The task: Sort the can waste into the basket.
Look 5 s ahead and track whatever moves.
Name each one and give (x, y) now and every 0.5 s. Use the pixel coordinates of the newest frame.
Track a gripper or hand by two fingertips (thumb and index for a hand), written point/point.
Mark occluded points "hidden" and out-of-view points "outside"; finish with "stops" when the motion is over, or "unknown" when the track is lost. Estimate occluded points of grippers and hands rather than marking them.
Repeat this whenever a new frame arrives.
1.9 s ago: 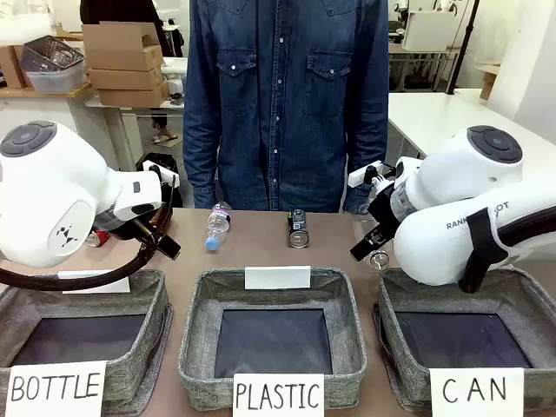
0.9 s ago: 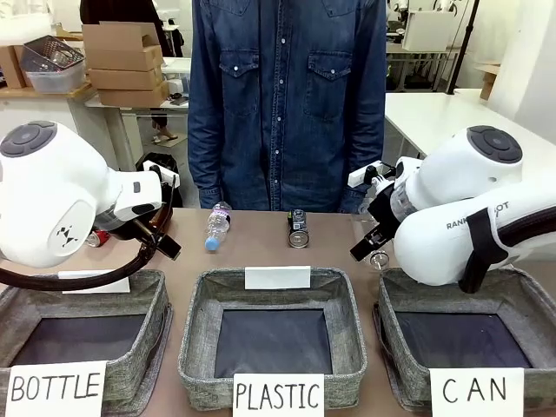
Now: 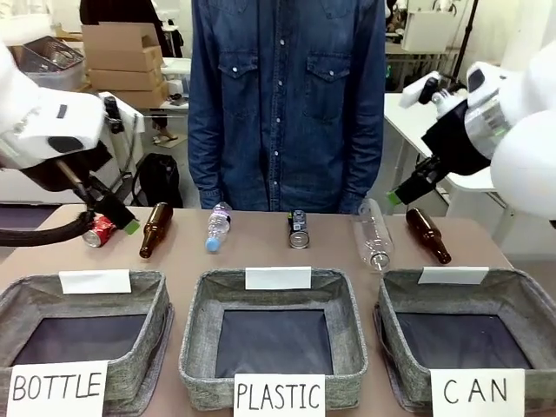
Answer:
large clear plastic bottle: (373, 233) (373, 233) (373, 233) (373, 233) (373, 233) (373, 233) (374, 234) (351, 211) (280, 85) (271, 98) (251, 262)
hand on the right: outside outside outside outside (337, 212)/(343, 216) (346, 175)/(349, 190) (352, 228)/(378, 228) (340, 185)/(364, 205) (301, 71)/(259, 102) (291, 83)/(256, 123) (261, 235)/(274, 268)
robot's left gripper: (132, 228)/(104, 201) (129, 247)/(112, 229) (26, 166)/(54, 191) (33, 154)/(57, 188) (29, 158)/(47, 186) (89, 174)/(62, 168) (94, 175)/(63, 167) (98, 205)/(69, 196) (113, 218)/(89, 211) (114, 226)/(92, 221) (112, 233)/(107, 231)
robot's right gripper: (417, 172)/(390, 197) (406, 202)/(385, 218) (468, 195)/(467, 165) (465, 194)/(462, 152) (470, 196)/(468, 154) stops

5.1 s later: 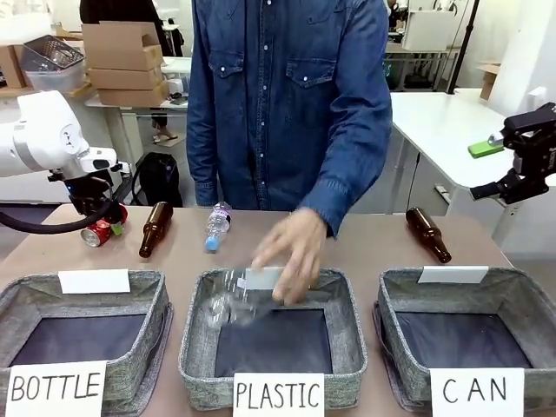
crushed red can: (105, 224) (102, 222) (99, 209) (79, 191) (99, 201) (119, 210) (272, 235) (420, 266) (455, 278) (445, 320) (445, 341)
large clear plastic bottle: (248, 295) (271, 336) stops
small plastic bottle with blue cap: (218, 226) (218, 226) (218, 226) (218, 226) (218, 226) (218, 226) (218, 226) (218, 226) (215, 227) (237, 184) (262, 120)
hand on the left: outside (216, 208)/(208, 208) (238, 211)/(230, 214) (234, 211)/(226, 215) outside outside (190, 189)/(181, 191) (215, 210)/(203, 212) (228, 229)/(213, 228) (245, 174)/(239, 201) (256, 113)/(271, 141)
hand on the right: (255, 266)/(278, 297) (254, 322)/(281, 345) (309, 183)/(306, 195) (347, 211)/(352, 215) (341, 212)/(347, 216) (336, 213)/(342, 216) outside outside outside outside outside
robot's left gripper: (113, 234)/(105, 231) (109, 234)/(106, 233) (105, 226)/(105, 226) (96, 215)/(96, 215) (65, 247)/(65, 247) (80, 241)/(80, 241) (302, 263)/(302, 263) (435, 299)/(435, 299) (444, 311)/(451, 287) (444, 311)/(453, 277) (442, 309)/(452, 272)
robot's right gripper: (471, 195)/(469, 153) (471, 195)/(469, 153) (471, 195)/(469, 153) (472, 195)/(470, 153) (471, 195)/(469, 153) (473, 195)/(471, 153) outside outside outside stops

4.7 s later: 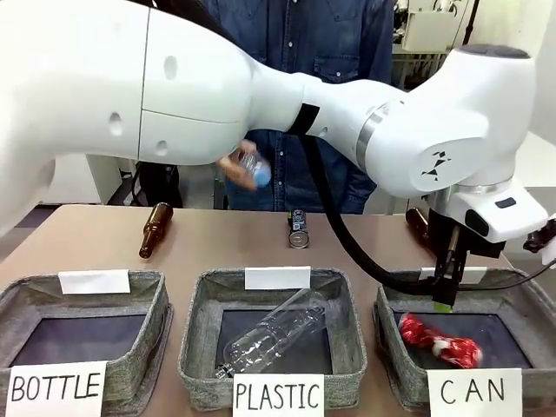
crushed red can: (440, 341) (448, 340) (453, 340) stops
small plastic bottle with blue cap: (248, 163) (272, 91) (277, 79) (268, 133) (241, 244) (219, 329) stops
hand on the left: (254, 146)/(254, 188) (258, 91)/(283, 109) (261, 73)/(294, 87) (255, 116)/(274, 153) (252, 213)/(249, 251) (252, 254)/(240, 273) (251, 203)/(247, 211) outside outside outside outside
hand on the right: outside outside outside outside outside outside outside outside outside (345, 196)/(352, 202) (386, 222)/(404, 224)
robot's left gripper: (444, 310)/(453, 275) (437, 306)/(448, 268) (356, 274)/(374, 230) (139, 229)/(145, 197) outside outside outside stops
robot's right gripper: outside outside outside (543, 218)/(540, 182) (496, 207)/(502, 158) (512, 142)/(531, 75) (503, 155)/(519, 89) (503, 156)/(520, 89) (465, 160)/(464, 106) (430, 167)/(407, 135) (416, 174)/(385, 150)

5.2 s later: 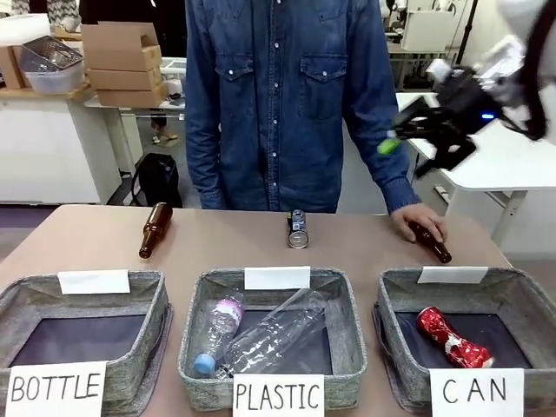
brown glass bottle: (427, 234) (408, 236) (294, 110) (247, 87) (217, 89) (172, 111) (96, 325) (93, 332) stops
hand on the left: outside outside outside outside outside (145, 102)/(199, 109) (123, 292)/(88, 318) (166, 230)/(149, 248) (218, 208)/(209, 214) outside outside
hand on the right: (413, 240)/(440, 240) (397, 236)/(426, 242) (292, 108)/(282, 120) (285, 116)/(275, 128) (304, 159)/(303, 170) (324, 206)/(330, 211) (336, 211)/(344, 213) outside outside outside outside
robot's right gripper: (419, 176)/(388, 151) outside (472, 184)/(448, 151) (436, 167)/(415, 135) (528, 185)/(509, 147) (448, 172)/(419, 144) (448, 175)/(417, 150) (335, 191)/(298, 181) (315, 221)/(280, 218) (313, 235)/(279, 231) (308, 236)/(285, 233)

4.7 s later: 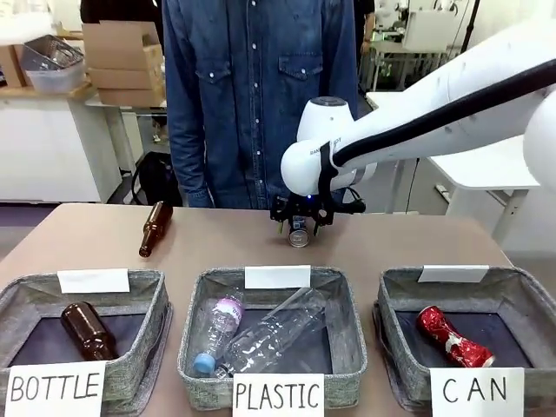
crushed red can: (454, 340) (454, 340) (454, 340) (454, 340) (454, 340) (454, 340) (447, 342) (435, 344) stops
dark slim can: (298, 228) (299, 229) (300, 229) (312, 215) (423, 197) (478, 243) (495, 290) (514, 355) (508, 360) stops
brown glass bottle: (156, 228) (156, 228) (156, 228) (156, 228) (196, 213) (267, 129) (263, 108) (199, 173) (78, 308) (52, 336) (51, 338)
hand on the left: outside outside (232, 202)/(226, 208) (172, 221)/(143, 228) (208, 202)/(185, 220) (264, 114)/(285, 141) (255, 96)/(290, 112) (199, 155)/(215, 182) (93, 288)/(67, 321) (124, 264)/(101, 290) (189, 201)/(180, 216)
robot's right gripper: (313, 235)/(280, 231) (301, 238)/(295, 237) (307, 240)/(290, 238) (320, 225)/(303, 224) (449, 219)/(431, 219) (498, 263)/(484, 264) (504, 265)/(486, 269) (518, 278)/(494, 286) (501, 278)/(480, 275) (474, 214)/(480, 163) (468, 219)/(471, 169)

